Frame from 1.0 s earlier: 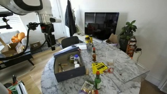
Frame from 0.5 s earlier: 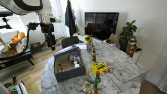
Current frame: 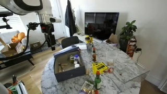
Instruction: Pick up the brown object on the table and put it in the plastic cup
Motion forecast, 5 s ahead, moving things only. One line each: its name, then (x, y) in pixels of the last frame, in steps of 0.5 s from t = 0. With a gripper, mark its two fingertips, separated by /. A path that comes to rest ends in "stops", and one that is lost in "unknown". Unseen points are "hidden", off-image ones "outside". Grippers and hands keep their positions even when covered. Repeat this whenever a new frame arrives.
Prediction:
gripper: (54, 50)/(50, 47) (56, 48)/(53, 45) (62, 38)/(61, 34) (73, 47)/(75, 40) (74, 50)/(77, 43) (88, 63)/(86, 56) (93, 61)/(89, 56) (89, 58)/(85, 53) (92, 67)/(88, 61) (92, 70)/(89, 64) (89, 77)/(86, 70)

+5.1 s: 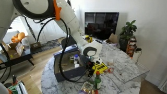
brown wooden block: (87, 72) (89, 71) (92, 71) (92, 71) (92, 71) (92, 70) (95, 66) (101, 55) (108, 52) (109, 50) (111, 54)
yellow printed packets: (99, 68) (101, 68) (103, 68) stops
gripper: (89, 77)/(86, 70) (94, 75)/(91, 68) (97, 78)/(95, 72) (94, 73)/(92, 67) (94, 74)/(92, 68) (95, 72)/(94, 69) (98, 67)/(97, 65) (104, 53)/(104, 52) (111, 52)/(110, 50) (113, 49)/(113, 47) (115, 47)/(114, 46)

